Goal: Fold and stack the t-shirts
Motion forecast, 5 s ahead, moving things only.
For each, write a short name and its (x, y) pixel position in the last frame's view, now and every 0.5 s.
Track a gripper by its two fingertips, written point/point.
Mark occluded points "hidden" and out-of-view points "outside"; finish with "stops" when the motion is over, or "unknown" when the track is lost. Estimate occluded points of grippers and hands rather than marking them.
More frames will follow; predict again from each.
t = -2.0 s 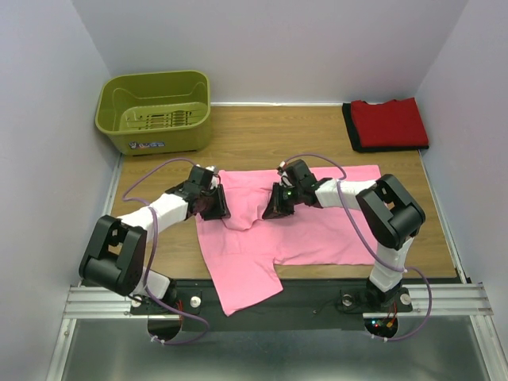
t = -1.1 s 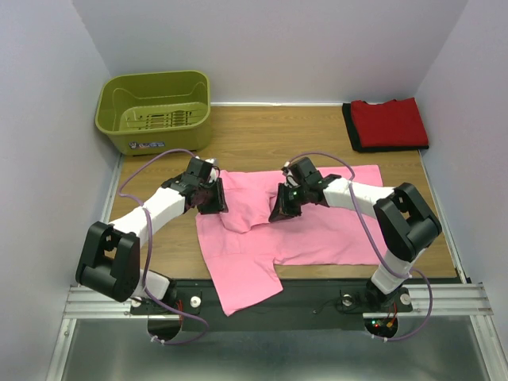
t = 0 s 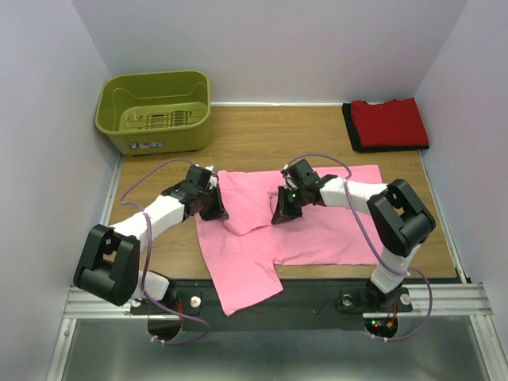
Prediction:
left gripper: (223, 219)/(229, 217) (220, 223)/(230, 220) (216, 226)/(232, 222) (220, 231)/(235, 228) (222, 227)/(236, 225) (220, 235)/(235, 232) (218, 234)/(230, 231) (221, 237)/(226, 235) (221, 237)/(225, 235) (212, 225)/(225, 221) (204, 176)/(217, 171)
right gripper: (271, 223)/(276, 223) (273, 221)/(280, 221) (274, 219)/(284, 219) (274, 210)/(285, 210) (278, 207)/(291, 207) (276, 213)/(289, 212) (274, 220)/(284, 219) (271, 223)/(280, 222) (272, 223)/(278, 222) (285, 207)/(297, 209) (354, 164)/(367, 172)

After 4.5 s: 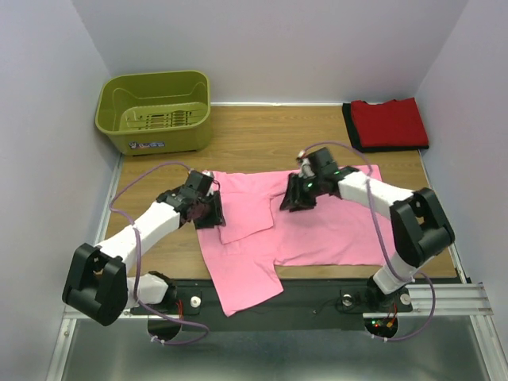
pink t-shirt: (284, 227) (284, 227) (286, 226) (287, 226) (287, 226) (287, 226) (287, 225) (285, 222) (284, 220) (284, 219) (290, 213)
left gripper: (213, 228)/(225, 224) (205, 179)/(218, 174) (201, 178)/(207, 173) (198, 176)/(205, 172) (204, 175)/(218, 166) (205, 185)/(218, 175) (203, 183)/(209, 177) (203, 173)/(208, 168) (197, 171)/(206, 164) (212, 178)/(225, 170) (222, 177)/(236, 170)
right gripper: (280, 210)/(292, 211) (349, 166)/(363, 174) (368, 166)/(376, 173) (373, 167)/(379, 174) (374, 163)/(383, 172) (372, 164)/(382, 173) (371, 171)/(379, 177) (370, 170)/(377, 176) (369, 159)/(379, 168) (370, 172)/(379, 179) (372, 167)/(379, 172)

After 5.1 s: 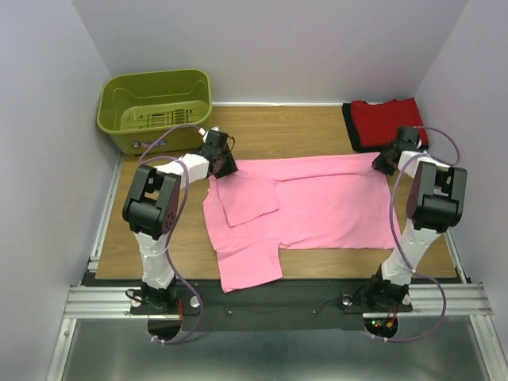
left gripper: (224, 176)/(237, 169) (211, 202)/(227, 194) (199, 227)/(217, 220) (206, 236)/(220, 230) (214, 240)/(222, 236) stops
right gripper: (372, 164)/(379, 170) (369, 179)/(379, 186) (365, 194)/(379, 203) (365, 197)/(379, 205) (367, 200)/(380, 206) (374, 207)/(387, 218) (380, 214)/(393, 229) (386, 221)/(399, 240) (391, 225)/(403, 247) (392, 231)/(400, 249) (394, 237)/(398, 245)

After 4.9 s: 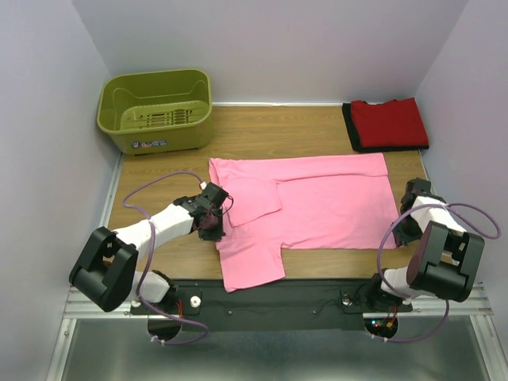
pink t-shirt: (294, 211) (294, 207) (294, 202) (294, 198) (291, 196) (290, 196) (290, 196) (290, 196) (292, 193) (294, 190) (295, 187)
left gripper: (217, 240)/(224, 235) (215, 233)/(221, 227) (212, 224)/(218, 218) (209, 216)/(215, 211) (207, 213)/(212, 208) (201, 212)/(213, 207) (205, 228)/(221, 225) (211, 245)/(229, 243) (217, 236)/(230, 233) (223, 226)/(231, 223) (226, 191)/(231, 188)
right gripper: (394, 237)/(398, 245) (394, 222)/(398, 231) (394, 206)/(399, 215) (392, 192)/(397, 201) (384, 188)/(389, 197) (376, 185)/(389, 198) (332, 203)/(346, 211) (285, 224)/(298, 225) (277, 224)/(286, 223) (268, 223)/(274, 222) (264, 190)/(269, 189)

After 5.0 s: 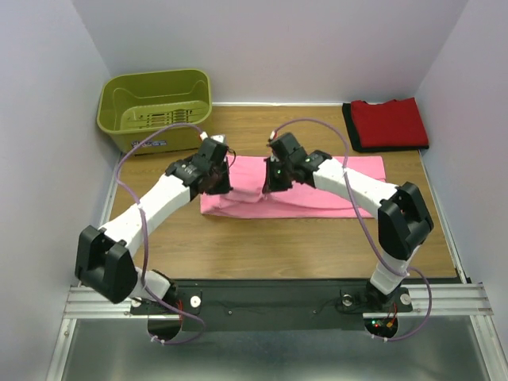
left gripper: (225, 193)/(231, 190) (228, 172)/(234, 170) (222, 174)/(230, 171) (213, 187)/(224, 183) (204, 199)/(218, 195) (205, 206)/(215, 202) (206, 208)/(214, 204) (206, 212)/(213, 208) (202, 215)/(210, 211) (204, 196)/(212, 192) (200, 199)/(212, 194)
right gripper: (264, 192)/(268, 191) (269, 174)/(275, 173) (266, 175)/(272, 175) (264, 176)/(272, 177) (261, 177)/(271, 179) (261, 180)/(269, 182) (260, 170)/(267, 172) (279, 164)/(285, 163) (272, 161)/(280, 161) (245, 196)/(255, 197) (240, 200)/(250, 202)

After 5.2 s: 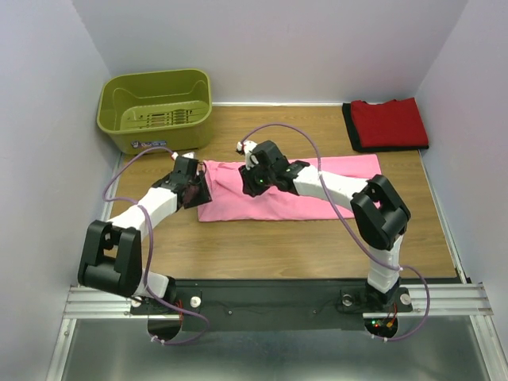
left gripper: (196, 206)/(211, 200) (200, 217)/(211, 213) (201, 217)/(208, 213) (200, 221)/(207, 216) (197, 225)/(204, 218) (193, 228)/(202, 221) (190, 225)/(205, 217) (198, 218)/(211, 211) (202, 220)/(211, 214) (202, 208)/(211, 202) (211, 189)/(225, 182)
right gripper: (244, 193)/(254, 196) (264, 185)/(272, 187) (259, 168)/(266, 171) (265, 167)/(271, 169) (269, 167)/(275, 168) (273, 165)/(280, 166) (308, 161)/(319, 166) (361, 176)/(374, 186) (374, 205)/(382, 214) (367, 203)/(377, 212) (345, 191)/(363, 202)

